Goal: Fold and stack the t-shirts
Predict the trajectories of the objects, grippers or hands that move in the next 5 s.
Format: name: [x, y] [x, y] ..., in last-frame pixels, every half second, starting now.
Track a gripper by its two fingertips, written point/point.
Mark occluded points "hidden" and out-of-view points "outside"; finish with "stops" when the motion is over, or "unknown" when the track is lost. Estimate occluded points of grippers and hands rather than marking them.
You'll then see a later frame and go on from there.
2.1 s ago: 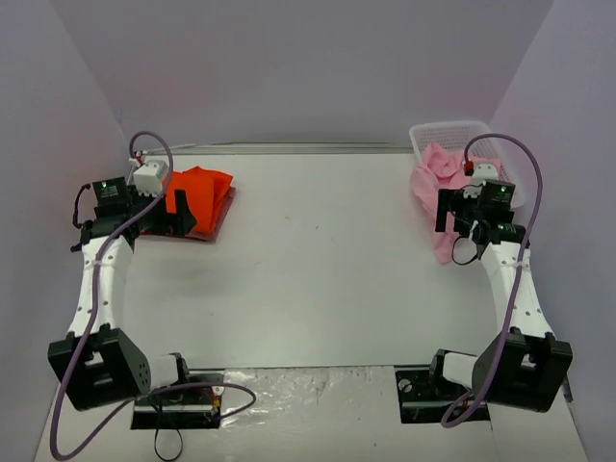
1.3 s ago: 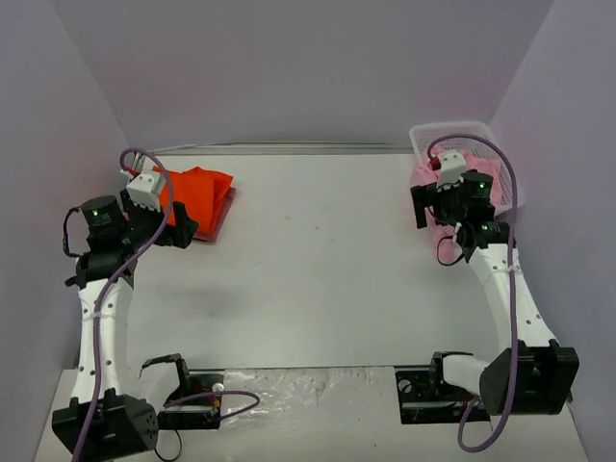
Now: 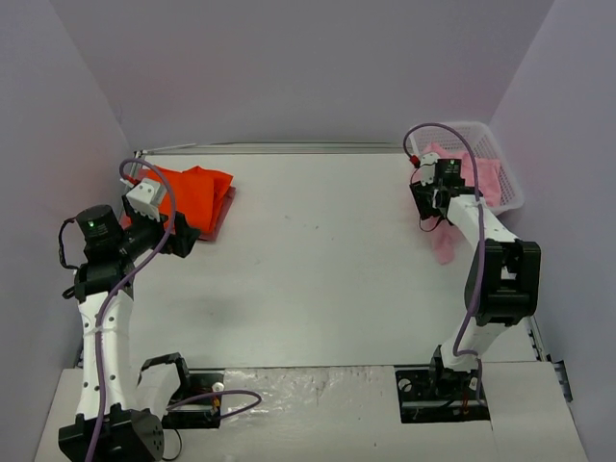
pink t-shirt: [449, 190] [451, 191] [452, 193] [452, 193] [418, 179] [369, 247] [353, 295] [354, 294] [354, 294] [354, 294] [350, 290]
robot's right gripper: [427, 212]/[440, 207] [436, 207]/[439, 206] [439, 206]/[445, 204] [441, 203]/[441, 203] [413, 131]/[413, 131] [371, 225]/[373, 217] [363, 281]/[368, 253] [344, 253]/[356, 231] [318, 256]/[329, 233] [321, 273]/[329, 253] [319, 264]/[319, 264]

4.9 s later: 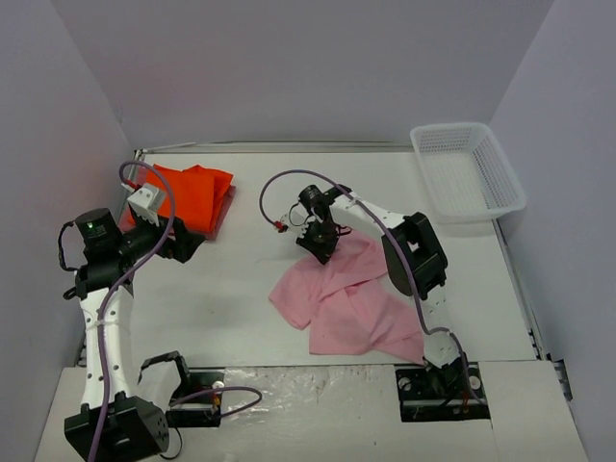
pink t-shirt: [352, 296] [341, 268] [369, 252] [377, 251] stops
robot's left gripper: [176, 224]/[203, 237] [177, 226]/[204, 238] [177, 226]/[204, 238] [178, 226]/[205, 238] [179, 226]/[206, 239] [221, 223]/[239, 235] [271, 242]/[281, 242] [282, 246]/[292, 245] [296, 237]/[304, 236] [310, 239]/[312, 239] [299, 238]/[299, 238]
robot's right gripper: [321, 265]/[321, 265] [316, 206]/[316, 206] [372, 215]/[378, 206] [368, 241]/[380, 222] [356, 256]/[359, 251] [365, 247]/[365, 247] [367, 249]/[367, 249] [367, 252]/[367, 252] [368, 254]/[368, 254] [368, 255]/[368, 255] [373, 249]/[373, 249]

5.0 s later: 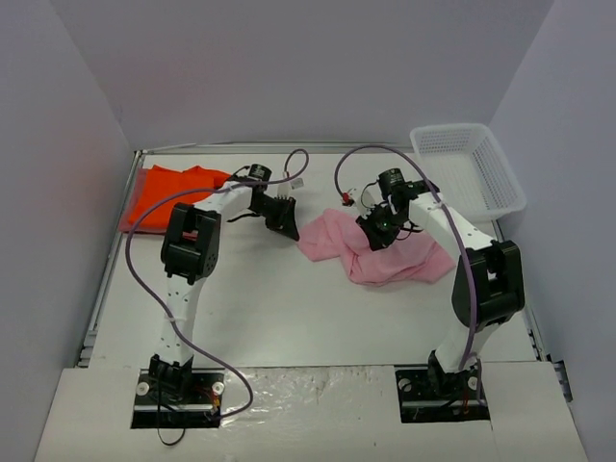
pink t-shirt: [376, 250] [334, 209] [318, 237] [319, 240] [318, 212] [325, 182] [324, 231] [321, 252] [333, 168] [330, 229] [333, 253]
robot's left gripper: [299, 238]/[299, 238] [197, 170]/[197, 170] [194, 215]/[194, 215] [194, 212]/[194, 212] [211, 178]/[211, 178] [172, 130]/[172, 130] [173, 203]/[173, 203] [191, 171]/[191, 171] [198, 130]/[198, 130] [190, 235]/[196, 241] [207, 252]/[213, 273]
robot's right gripper: [373, 249]/[373, 249] [432, 185]/[432, 185] [437, 207]/[437, 207] [436, 207]/[436, 207] [421, 162]/[421, 162] [456, 130]/[456, 130] [469, 197]/[469, 197] [440, 168]/[440, 168] [444, 114]/[444, 114] [443, 230]/[462, 218] [435, 228]/[465, 209]

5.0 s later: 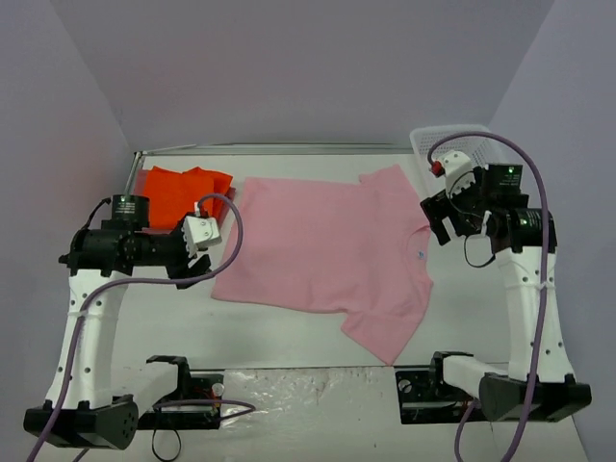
pink t-shirt: [333, 254] [333, 254] [333, 254] [333, 254] [333, 252] [336, 239] stops
robot's left gripper: [209, 252]/[215, 272] [238, 256]/[245, 268] [235, 258]/[243, 271] [225, 251]/[235, 264] [215, 249]/[227, 262] [209, 248]/[222, 260] [207, 244]/[221, 258] [230, 275]/[236, 297] [217, 281]/[223, 303] [220, 280]/[226, 302] [222, 280]/[228, 303]
robot's right gripper: [433, 226]/[461, 207] [414, 244]/[429, 234] [403, 241]/[403, 241] [398, 226]/[398, 226] [393, 215]/[393, 215] [388, 199]/[388, 199] [384, 207]/[395, 201] [398, 232]/[414, 221] [414, 249]/[436, 237] [419, 250]/[442, 241] [417, 254]/[441, 247]

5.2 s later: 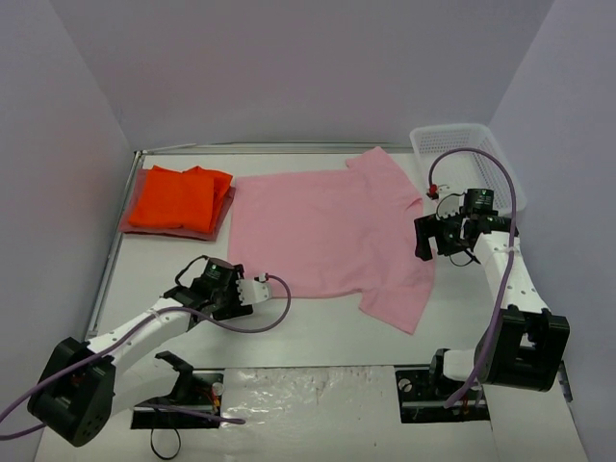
robot's left gripper: [224, 281]/[229, 303] [228, 292]/[228, 293] [240, 282]/[240, 282] [237, 253]/[237, 253] [237, 247]/[237, 247] [231, 240]/[231, 240] [231, 239]/[231, 239] [232, 245]/[232, 245] [233, 246]/[233, 246] [229, 256]/[229, 256] [223, 283]/[223, 283]
robot's right gripper: [418, 254]/[441, 246] [417, 253]/[441, 246] [422, 266]/[439, 249] [411, 298]/[413, 287] [388, 317]/[388, 312] [383, 331]/[383, 323] [380, 346]/[380, 335] [381, 344]/[382, 336] [382, 340]/[382, 340] [380, 320]/[380, 320] [397, 317]/[397, 317]

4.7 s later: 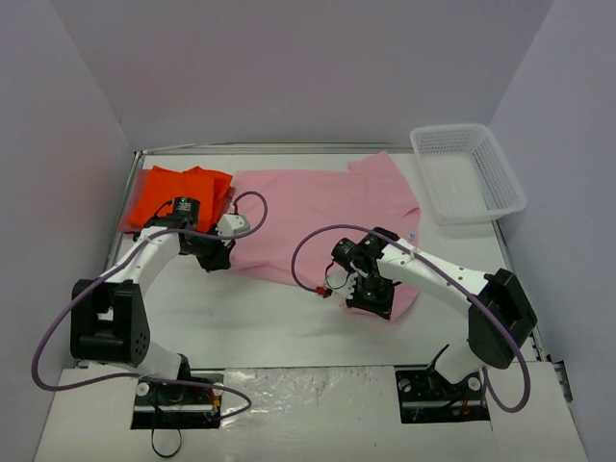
pink t-shirt: [334, 231] [332, 235] [329, 235] [328, 229] [327, 228] stops
robot's left gripper: [229, 267]/[229, 267] [221, 284]/[221, 284] [222, 282]/[222, 282] [224, 247]/[224, 247] [225, 253]/[225, 253] [225, 256]/[225, 256] [223, 241]/[223, 241] [220, 238]/[225, 244] [212, 229]/[223, 241] [207, 262]/[218, 276] [210, 257]/[219, 267]
robot's right gripper: [386, 319]/[386, 319] [401, 314]/[401, 314] [420, 282]/[420, 282] [411, 247]/[411, 247] [398, 228]/[398, 228] [398, 224]/[398, 224] [398, 225]/[398, 225] [392, 229]/[402, 216] [402, 236]/[414, 222] [414, 268]/[428, 253] [412, 273]/[426, 259]

